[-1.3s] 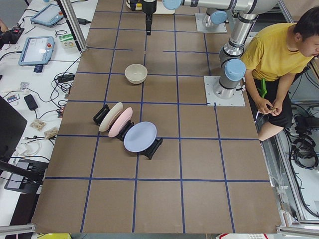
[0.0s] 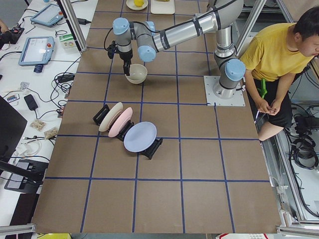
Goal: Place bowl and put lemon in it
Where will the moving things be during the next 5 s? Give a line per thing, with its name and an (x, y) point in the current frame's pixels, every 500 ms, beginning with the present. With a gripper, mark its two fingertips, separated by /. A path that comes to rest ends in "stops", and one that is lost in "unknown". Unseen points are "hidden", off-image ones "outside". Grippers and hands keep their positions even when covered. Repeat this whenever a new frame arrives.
cream bowl: (136, 74) (136, 74) (136, 74) (136, 74) (135, 73) (136, 67) (136, 61) (138, 54) (142, 46) stops
right robot gripper: (128, 76)/(127, 74) (132, 84)/(130, 82) (134, 87)/(131, 85) (134, 86)/(131, 84) (135, 83)/(132, 82) (136, 76)/(133, 76) (137, 70)/(134, 70) (140, 62)/(137, 62) (144, 53)/(141, 53) (141, 56)/(139, 54) (140, 57)/(139, 54)

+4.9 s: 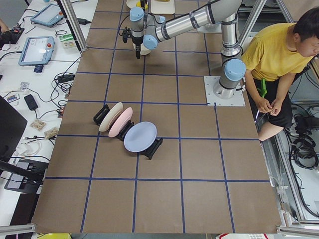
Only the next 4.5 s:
yellow lemon: (141, 4) (141, 15) (142, 26) (143, 36) (143, 44) (143, 46) stops
right robot gripper: (139, 59)/(138, 56) (143, 51)/(142, 49) (147, 43)/(146, 41) (149, 42)/(148, 40) (148, 48)/(147, 45) (148, 49)/(147, 46) (146, 46)/(145, 44) (145, 44)/(144, 42) stops
left robot gripper: (143, 7)/(141, 3) (143, 18)/(142, 14) (144, 28)/(142, 25) (145, 38)/(143, 34) (146, 44)/(144, 41) (146, 46)/(144, 42) (146, 42)/(144, 38) (145, 37)/(144, 33) (144, 33)/(143, 30) (144, 30)/(143, 27)

